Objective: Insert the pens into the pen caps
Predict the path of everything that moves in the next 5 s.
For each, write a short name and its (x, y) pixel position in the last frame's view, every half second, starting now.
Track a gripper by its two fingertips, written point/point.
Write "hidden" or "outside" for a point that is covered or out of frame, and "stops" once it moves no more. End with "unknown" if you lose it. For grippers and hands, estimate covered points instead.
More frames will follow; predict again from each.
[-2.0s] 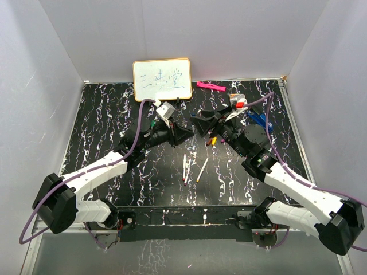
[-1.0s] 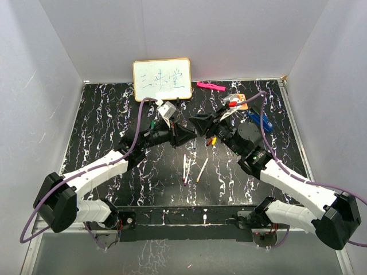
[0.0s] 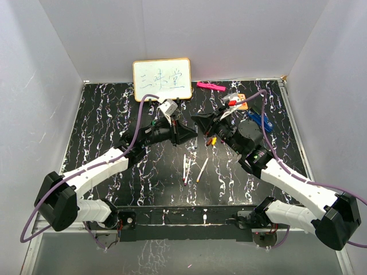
white pen with blue tip: (196, 135) (184, 141) (165, 128) (163, 132) stops
blue pen cap: hidden (185, 126) (166, 114) hidden hidden hidden hidden hidden (164, 121) stops
white pen with red tip: (185, 167) (185, 167) (185, 167) (185, 167) (185, 167) (185, 167) (185, 167) (185, 167) (185, 167) (182, 167) (177, 167)
left gripper: (198, 133)/(196, 136) (185, 140)/(182, 141) (167, 127)/(164, 127) (165, 130)/(161, 130) (166, 130)/(159, 129) (167, 129)/(157, 129) (172, 136)/(160, 135) (180, 150)/(169, 148) (189, 164)/(177, 161) (186, 167)/(176, 165) (182, 167)/(174, 166)
right gripper: (191, 116)/(194, 119) (194, 107)/(214, 102) (203, 111)/(224, 109) (206, 117)/(226, 114) (208, 118)/(228, 116) (210, 119)/(230, 118) (211, 121)/(231, 121) (212, 124)/(232, 124) (213, 128)/(232, 127) (213, 130)/(232, 130) (213, 130)/(232, 130)

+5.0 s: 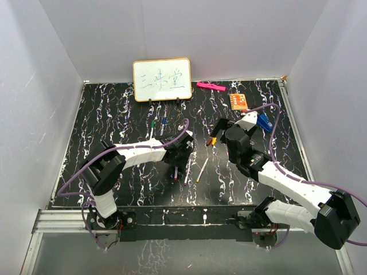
white pen with red tip: (177, 167) (177, 167) (176, 168) (174, 168) (171, 171) stops
left gripper: (182, 167)/(174, 166) (180, 168)/(174, 167) (178, 168)/(174, 167) (177, 168)/(173, 167) (173, 171)/(169, 170) stops
right gripper: (213, 130)/(232, 130) (213, 131)/(232, 132) (213, 133)/(232, 134) (213, 134)/(231, 136) (207, 138)/(223, 142) (203, 140)/(218, 143) (202, 141)/(215, 144) (202, 143)/(214, 145) (203, 143)/(213, 145) (206, 142)/(211, 144) (206, 142)/(211, 144)

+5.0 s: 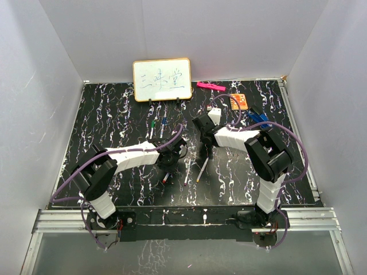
white pen with red tip: (170, 171) (170, 171) (173, 163) (181, 145) (187, 143) (195, 142) (202, 142) stops
left gripper: (173, 171)/(169, 170) (173, 171)/(169, 170) (174, 165)/(170, 164) (183, 147)/(179, 147) (189, 145)/(185, 145) (197, 145)/(193, 146) (204, 144)/(201, 146) stops
right gripper: (206, 142)/(211, 144) (207, 143)/(212, 144) (202, 139)/(206, 141) (208, 126)/(211, 127) (208, 121)/(210, 123) (207, 116)/(210, 119) (206, 112)/(209, 115) (206, 112)/(208, 115) (206, 112)/(208, 115) (206, 113)/(208, 116) (205, 116)/(207, 118)

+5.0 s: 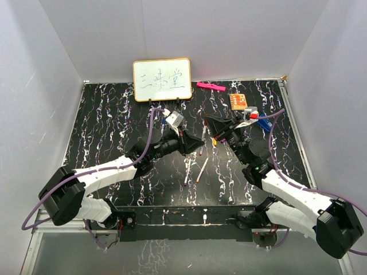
white pen with red tip: (203, 139) (203, 136) (202, 135) (199, 134) (196, 133) (192, 132) (184, 128) (176, 124) (173, 130) stops
red pen cap: (206, 120) (204, 120) (202, 120) (199, 120) (196, 119) (194, 120) hidden hidden hidden hidden hidden
left gripper: (204, 142)/(201, 144) (204, 139)/(201, 141) (204, 137)/(201, 139) (201, 136)/(198, 138) (198, 135)/(195, 137) (194, 134)/(191, 136) (185, 129)/(182, 130) (178, 126)/(174, 126) (175, 130)/(172, 130) (174, 132)/(171, 132) (177, 131)/(168, 130)
right gripper: (205, 116)/(207, 119) (203, 116)/(206, 119) (201, 117)/(204, 119) (197, 117)/(200, 119) (195, 117)/(197, 120) (194, 119)/(199, 122) (200, 126)/(212, 127) (205, 132)/(224, 133) (204, 135)/(223, 138) stops

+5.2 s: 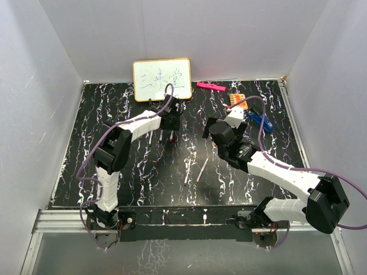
white pen with purple tip: (188, 172) (188, 172) (188, 172) (188, 172) (188, 172) (185, 170) (182, 166) (180, 165) stops
left gripper: (178, 130)/(167, 129) (186, 143)/(172, 140) (189, 162)/(176, 157) (190, 171)/(178, 167) (191, 174)/(182, 172) (188, 170)/(181, 168) (184, 165)/(180, 164) stops
right gripper: (204, 136)/(222, 139) (207, 135)/(226, 138) (209, 135)/(228, 139) (210, 135)/(229, 139) (211, 135)/(229, 139) (211, 135)/(229, 139) (211, 136)/(229, 139) (211, 136)/(229, 139) (212, 135)/(229, 139) (211, 137)/(227, 140) (210, 139)/(223, 141)

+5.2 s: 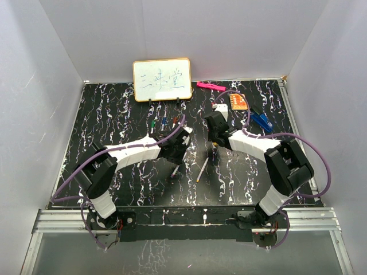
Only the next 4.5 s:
white pen with purple tip: (179, 164) (179, 164) (179, 164) (179, 164) (179, 164) (179, 164) (179, 164) (184, 158) (196, 150) (205, 145)
yellow pen cap: (215, 141) (215, 141) (215, 141) (215, 141) hidden hidden hidden hidden (216, 120) (216, 117)
left gripper: (182, 164)/(178, 163) (182, 164)/(178, 163) (182, 164)/(178, 163) (182, 164)/(178, 163) (182, 164)/(178, 163) (182, 164)/(178, 163) (182, 164)/(178, 163) (186, 159)/(182, 159) (197, 150)/(194, 151) (207, 145)/(204, 146)
right gripper: (209, 140)/(221, 142) (210, 141)/(220, 142) (210, 142)/(219, 143) (211, 142)/(218, 143) (213, 143)/(217, 143) (212, 143)/(217, 143) (212, 143)/(217, 143) (213, 137)/(218, 137) (215, 126)/(218, 127) (215, 119)/(217, 121)

